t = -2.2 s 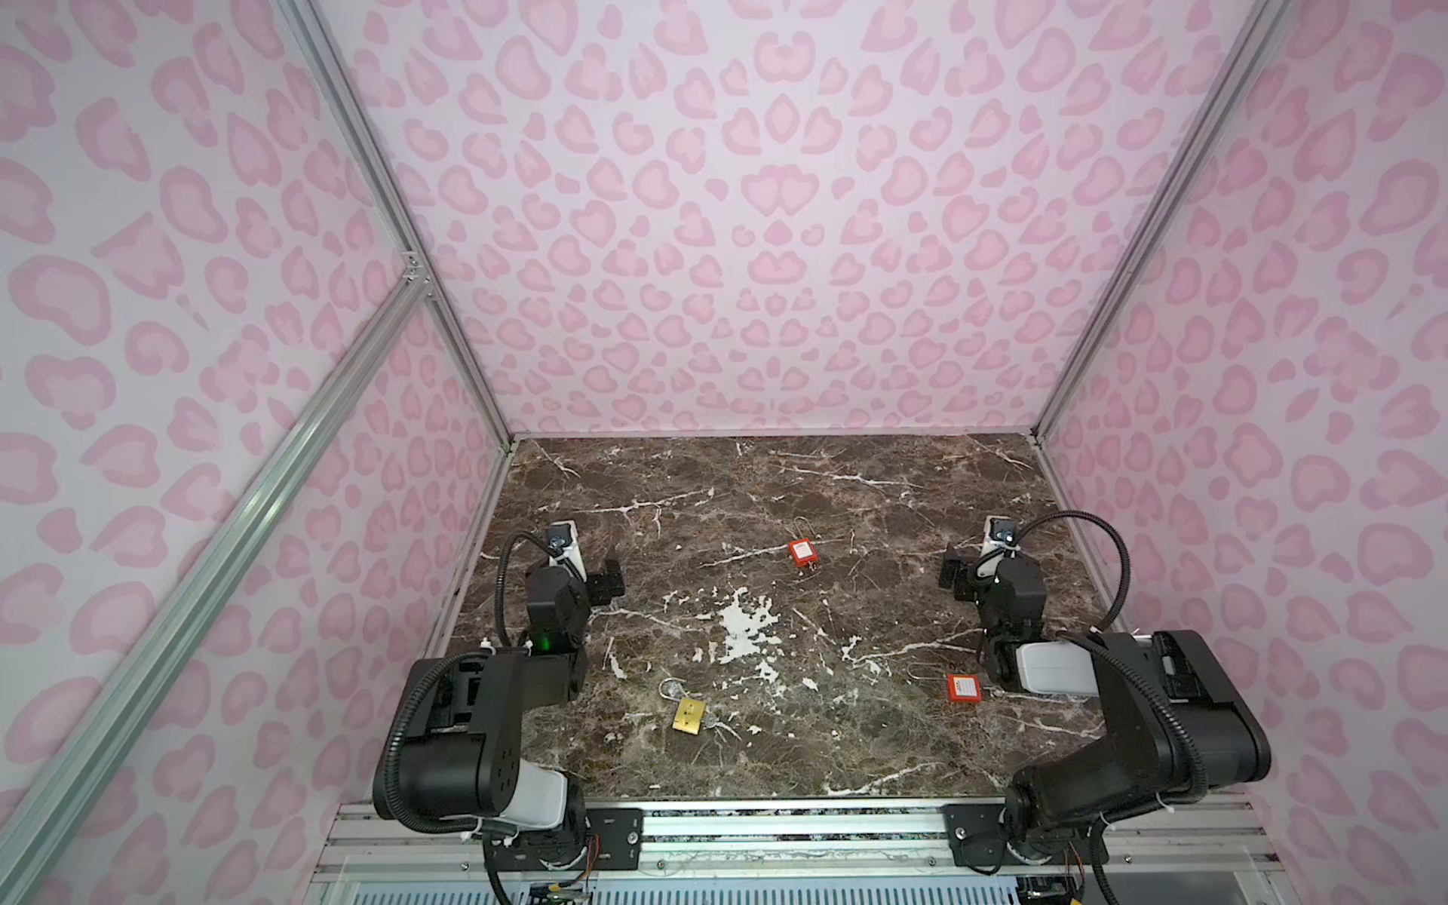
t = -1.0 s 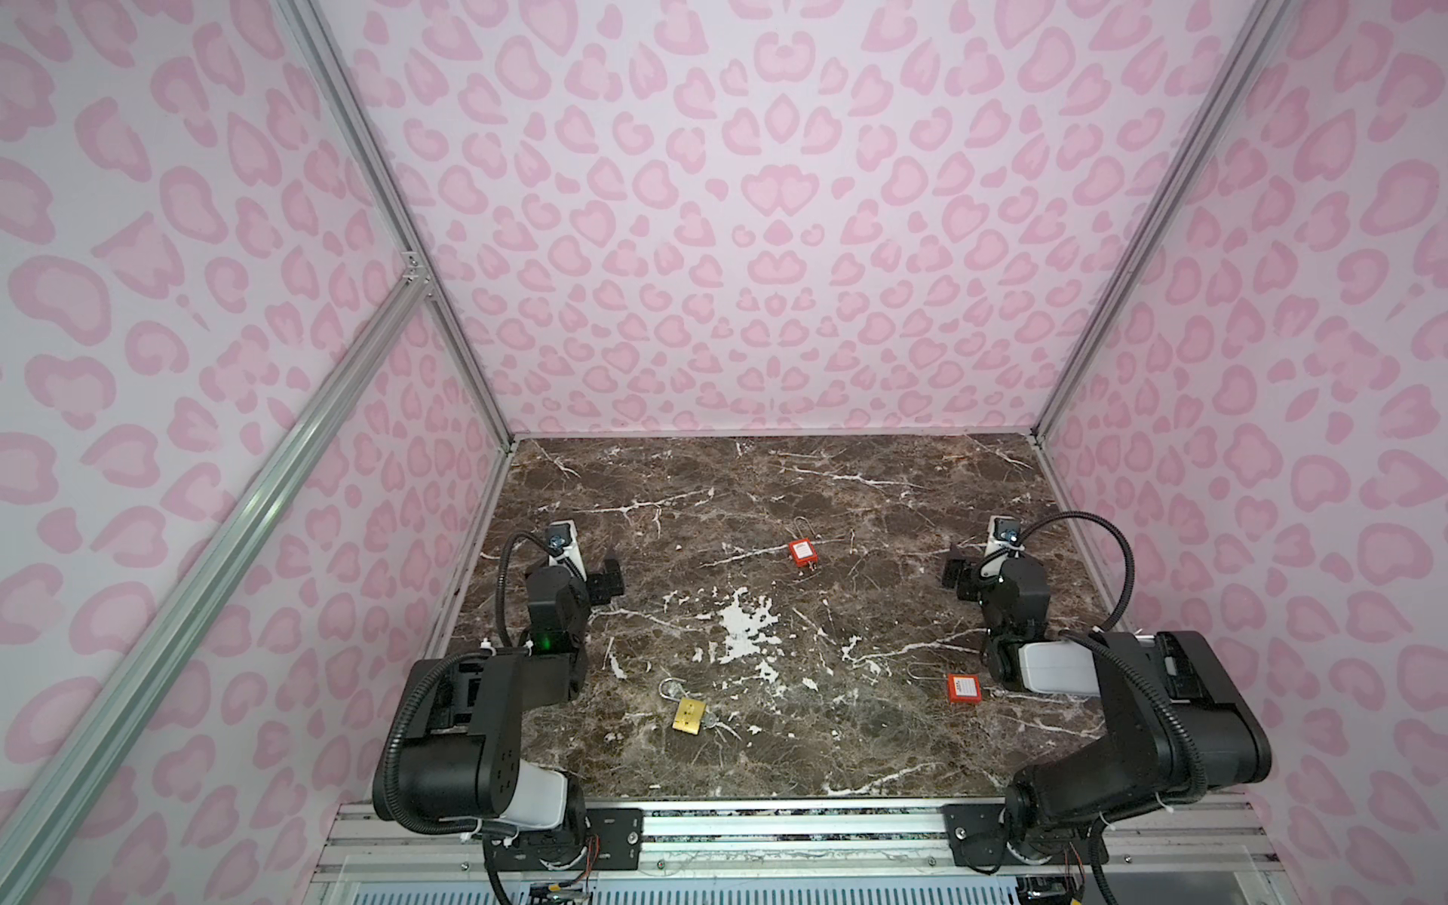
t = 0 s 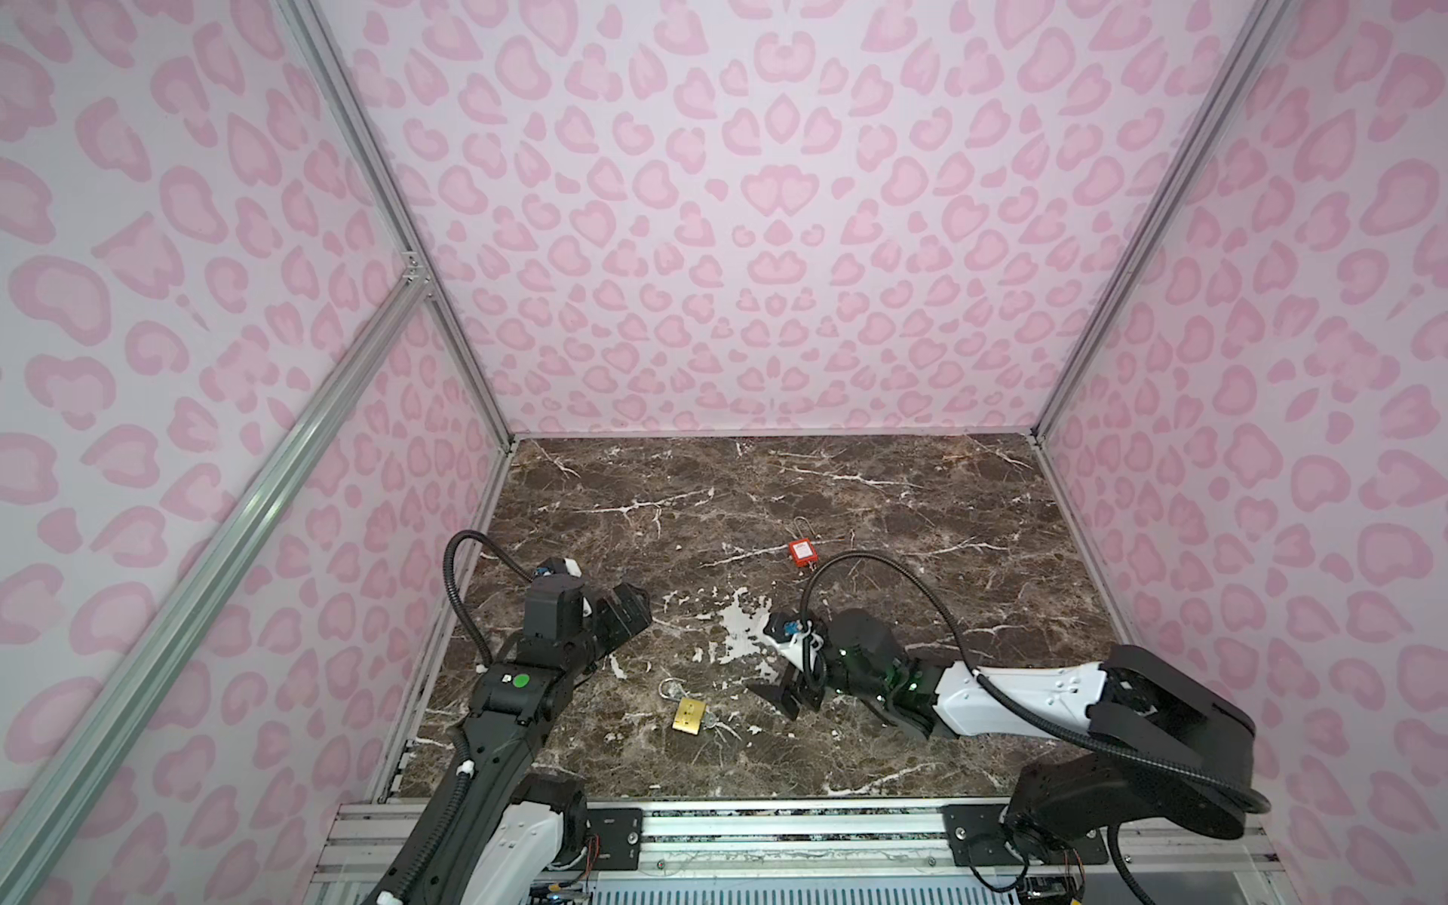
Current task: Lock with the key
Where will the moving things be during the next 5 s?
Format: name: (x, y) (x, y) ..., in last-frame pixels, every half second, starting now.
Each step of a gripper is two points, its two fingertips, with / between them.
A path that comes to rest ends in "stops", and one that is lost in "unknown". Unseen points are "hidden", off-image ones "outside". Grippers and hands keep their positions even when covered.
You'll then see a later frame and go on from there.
brass padlock: (685, 710) (685, 710) (685, 710) (685, 710) (684, 709) (685, 705) (706, 676) (719, 659) stops
robot's left gripper: (603, 626)/(646, 595) (622, 689)/(657, 649) (628, 706)/(658, 664) (628, 708)/(656, 665) (631, 709)/(658, 667) (632, 706)/(658, 666) (636, 696)/(657, 659) (650, 680)/(673, 645) (660, 691)/(683, 657) stops
robot's right gripper: (749, 685)/(773, 629) (695, 734)/(709, 672) (688, 743)/(700, 685) (686, 740)/(696, 692) (685, 732)/(693, 692) (687, 729)/(694, 697) (710, 689)/(722, 662) (709, 671)/(724, 640) stops

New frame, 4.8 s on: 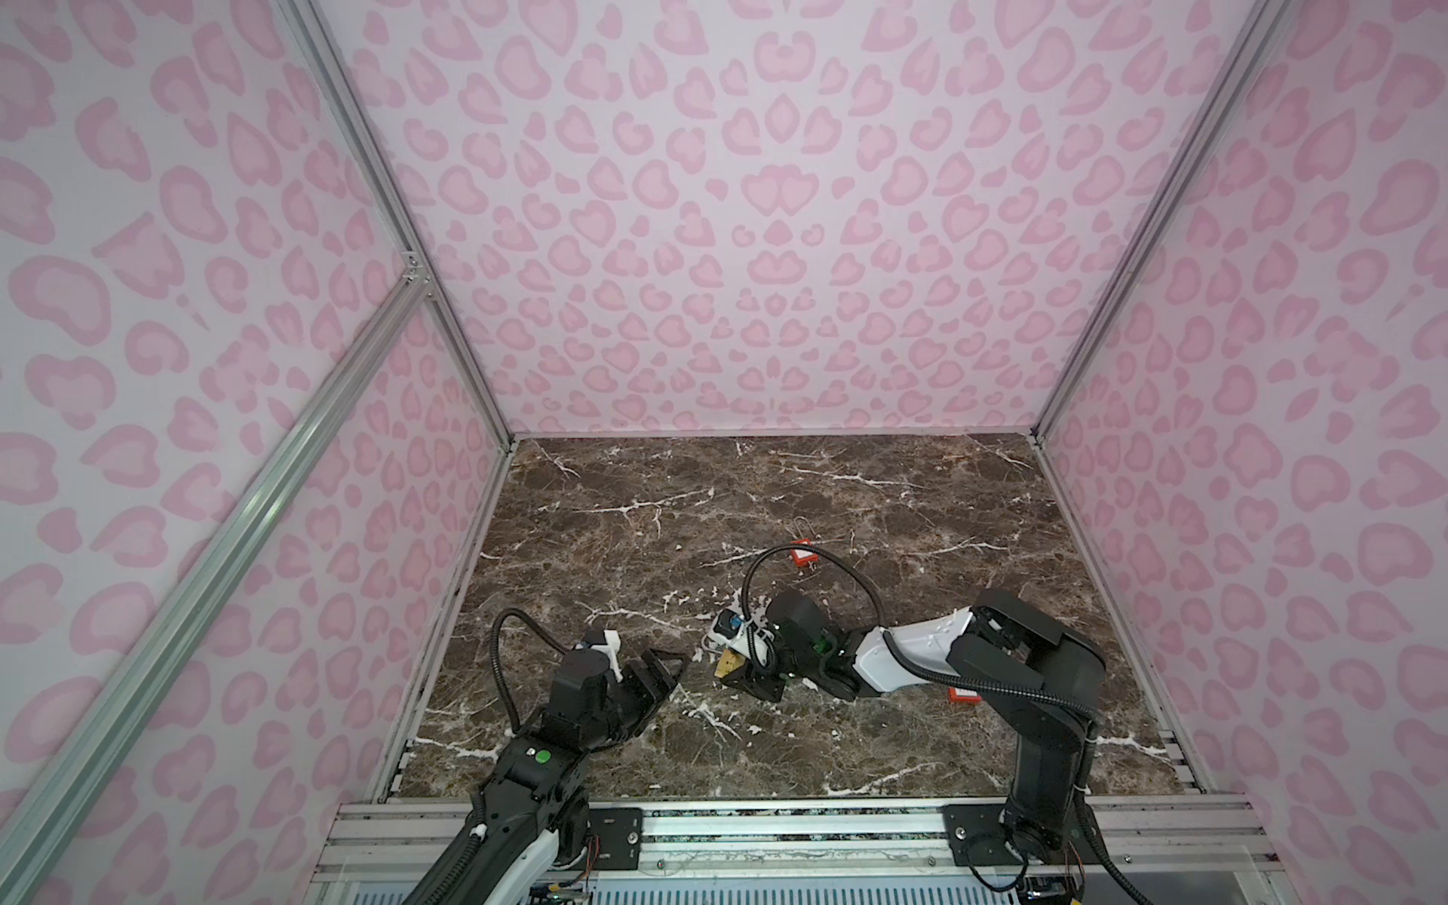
brass padlock: (724, 661) (715, 649) (709, 644) (701, 650) (696, 655) (693, 645) (690, 566) (703, 448) (724, 412) (738, 414) (741, 412)
small silver key: hidden hidden hidden hidden hidden hidden (713, 580) (727, 463) (751, 428) (762, 430) (764, 427)
robot's left gripper: (665, 691)/(687, 659) (680, 678)/(703, 652) (683, 669)/(703, 646) (685, 664)/(696, 646) (685, 657)/(689, 651) (680, 659)/(683, 654) (689, 571)/(694, 567) (692, 447)/(697, 445) (719, 406)/(721, 403) (734, 413)/(734, 409) (734, 408)/(734, 404)
robot's right gripper: (723, 680)/(732, 655) (711, 667)/(721, 644) (701, 660)/(711, 638) (690, 665)/(698, 642) (684, 675)/(691, 651) (682, 682)/(692, 639) (731, 561)/(744, 539) (807, 434)/(812, 432) (790, 389)/(791, 403) (772, 416)/(776, 432) (757, 416)/(759, 433)

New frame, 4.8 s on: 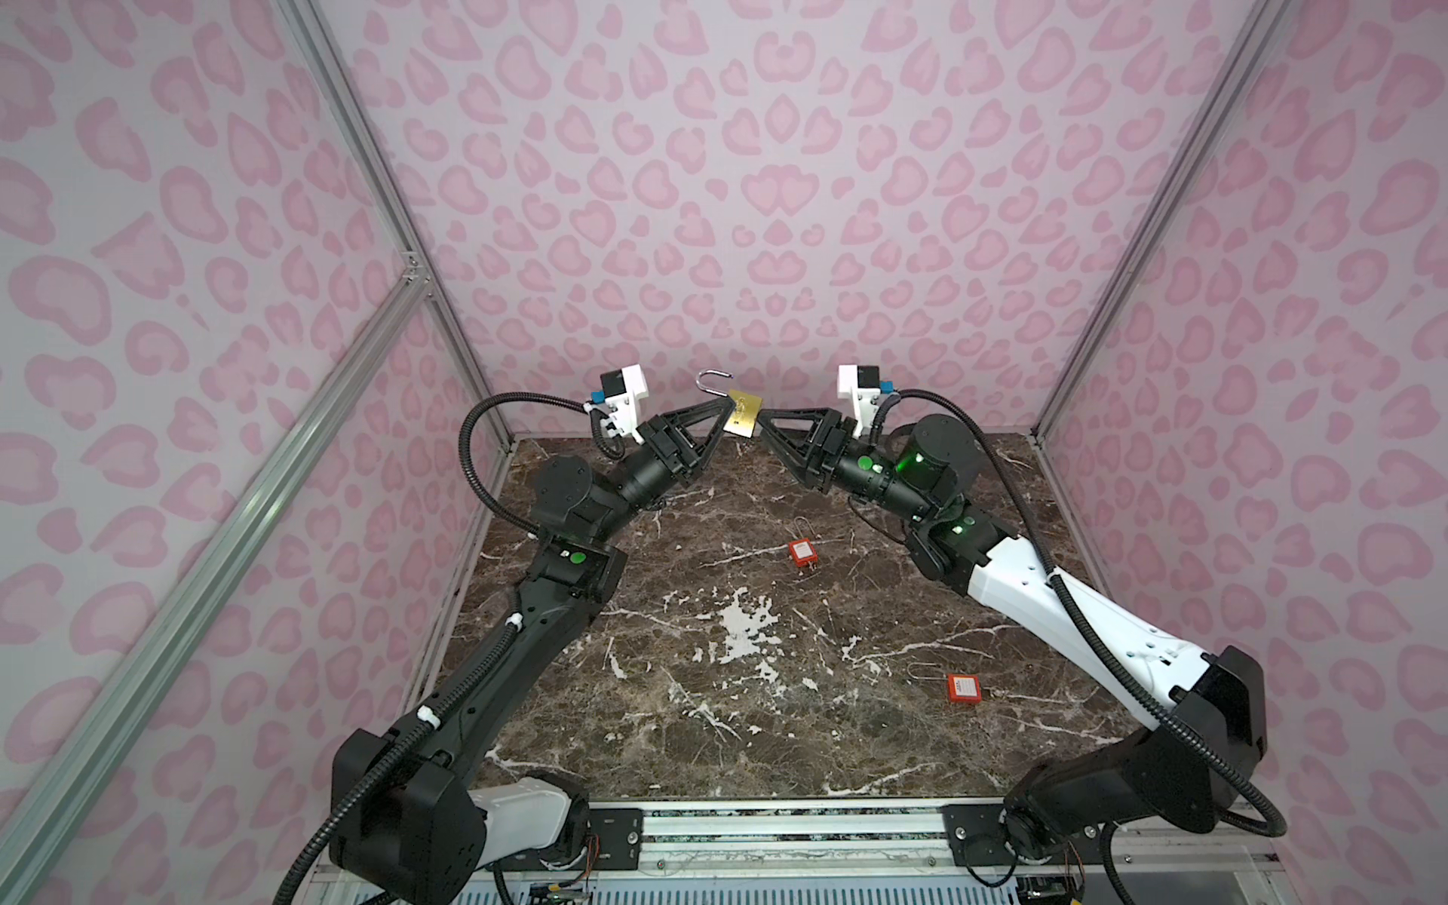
brass padlock: (738, 407) (747, 419) (744, 428) (746, 438) (757, 454) (770, 489) (766, 519) (762, 522) (761, 517) (766, 510) (771, 503)
small silver key: (760, 423) (769, 432) (769, 441) hidden hidden (801, 509) (795, 525) (793, 525) (793, 519) (799, 513) (805, 507)
robot's left gripper: (734, 408)/(734, 404) (741, 416)/(741, 412) (742, 429)/(741, 425) (744, 442)/(744, 438) (744, 449)/(745, 433) (720, 465)/(741, 457) (730, 488)/(751, 489) (730, 491)/(749, 497) (736, 498)/(749, 502) (737, 497)/(746, 500) (734, 498)/(736, 499)
robot's right gripper: (758, 417)/(760, 433) (775, 415)/(774, 434) (776, 420)/(774, 436) (750, 443)/(750, 453) (762, 454)/(761, 457) (781, 492)/(782, 494) (770, 531)/(771, 532) (771, 522)/(771, 523) (769, 511)/(769, 512) (781, 497)/(781, 497) (783, 501)/(782, 501)

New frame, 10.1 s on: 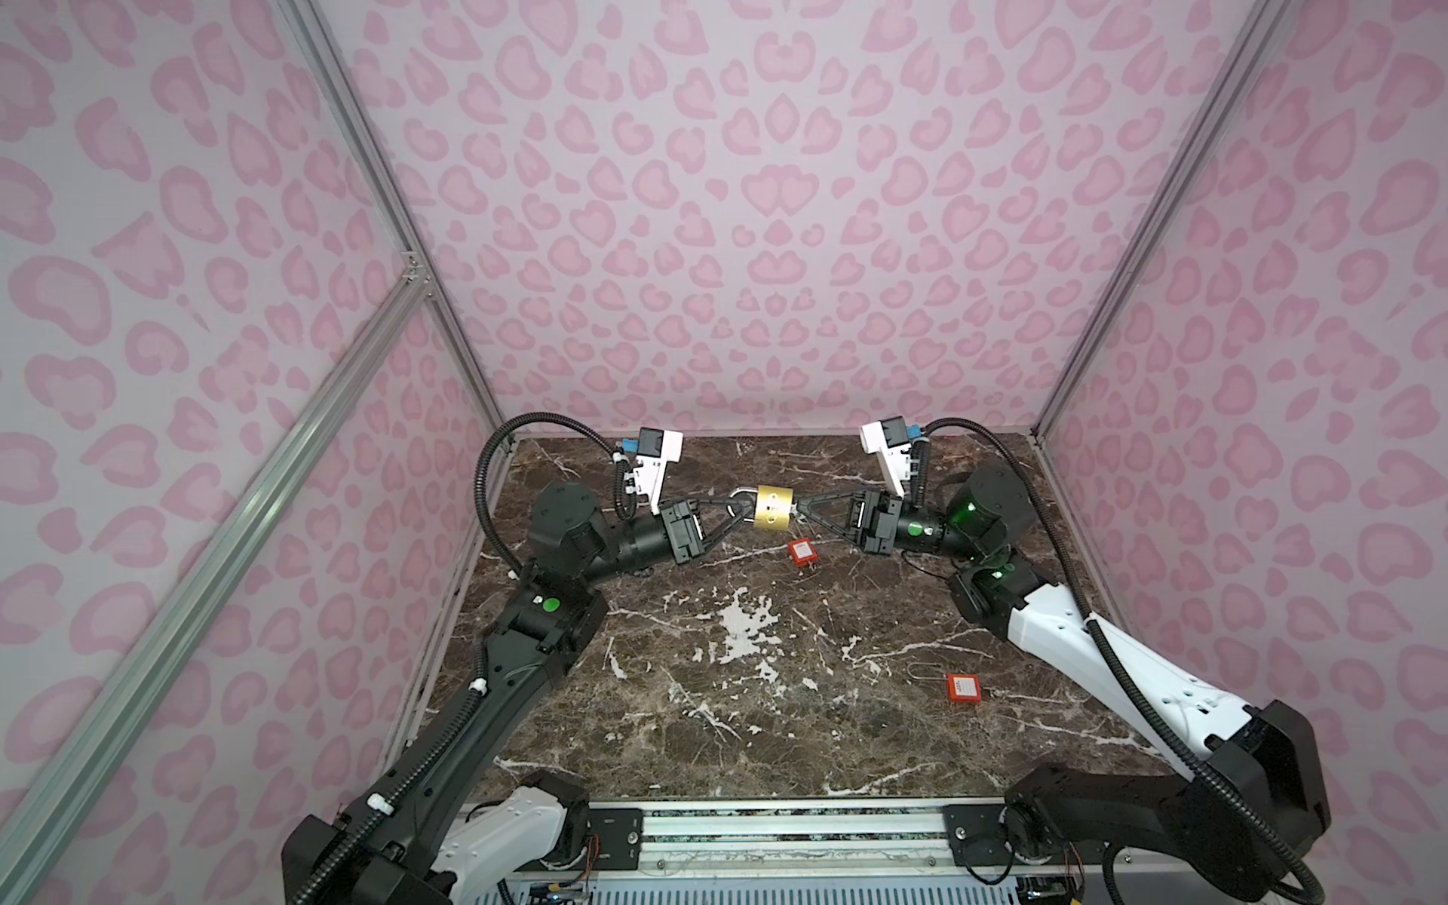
brass padlock: (765, 507) (769, 509) (763, 493) (754, 526) (747, 603) (739, 635) (744, 640) stops
small silver key: (796, 511) (801, 513) (810, 502) (847, 497) (865, 504) (868, 512) (867, 514) (868, 515) (872, 520) (889, 518) (891, 520)
robot's left gripper: (750, 504)/(751, 504) (754, 504)/(755, 505) (750, 490)/(751, 490) (749, 529)/(750, 529) (747, 596)/(748, 596) (737, 622)/(738, 624) (744, 628)/(745, 630) stops
robot's right gripper: (797, 505)/(797, 504) (808, 507)/(808, 506) (825, 499)/(825, 499) (866, 492)/(866, 492) (879, 504)/(878, 504) (881, 507)/(881, 507) (878, 511)/(878, 511) (879, 513)/(879, 513) (885, 516)/(885, 516) (902, 514)/(903, 514) (904, 516)/(904, 516)

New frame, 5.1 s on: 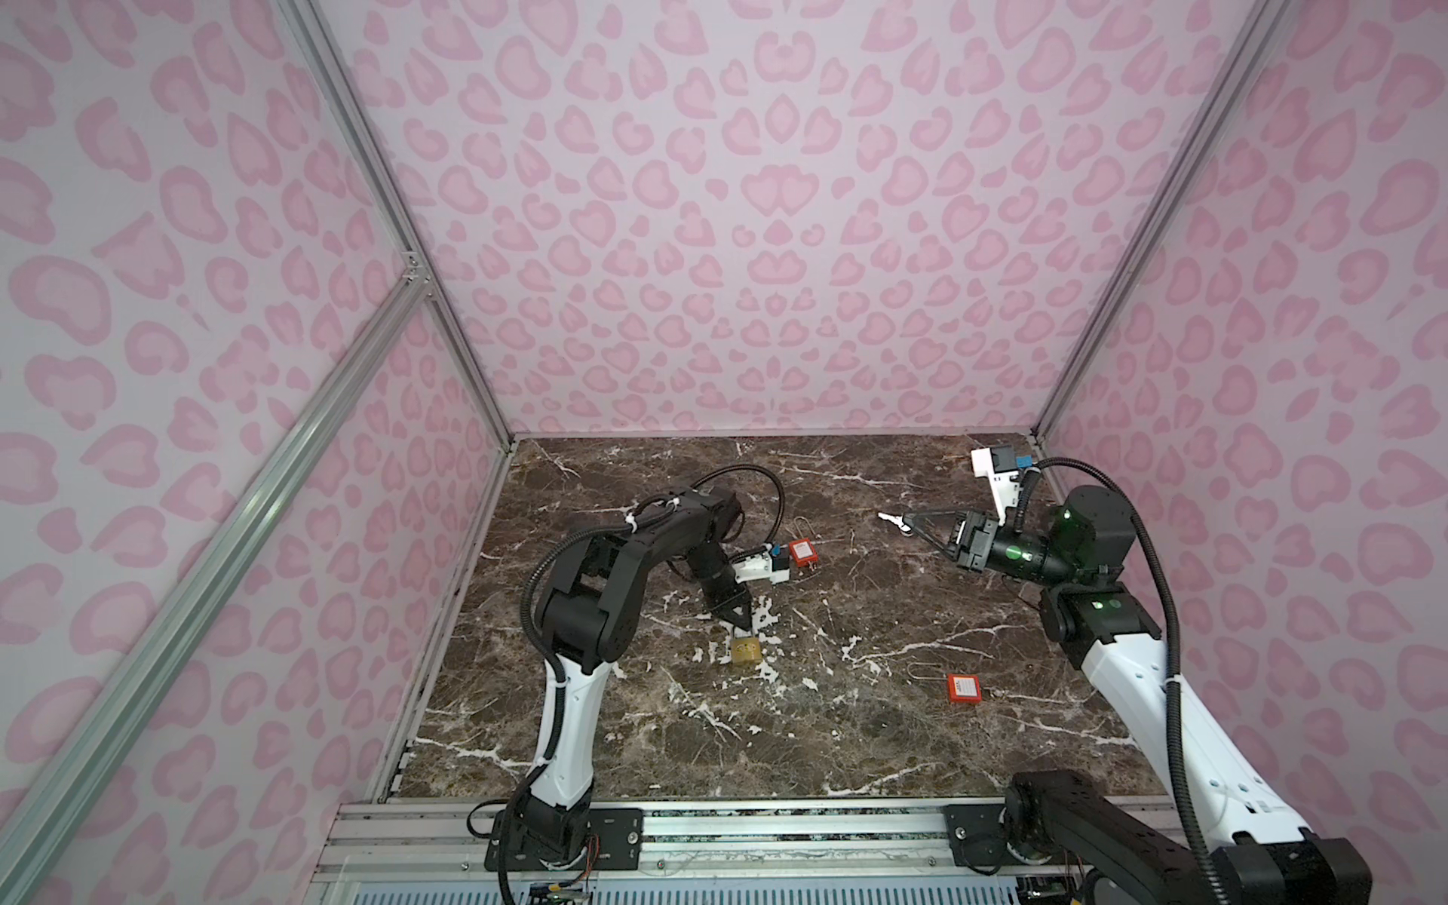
robot's left gripper: (747, 623)/(749, 629) (747, 626)/(749, 633) (746, 609)/(749, 622) (718, 602)/(724, 620) (719, 608)/(725, 626) (727, 617)/(733, 635) (727, 596)/(735, 615) (758, 597)/(767, 618) stops

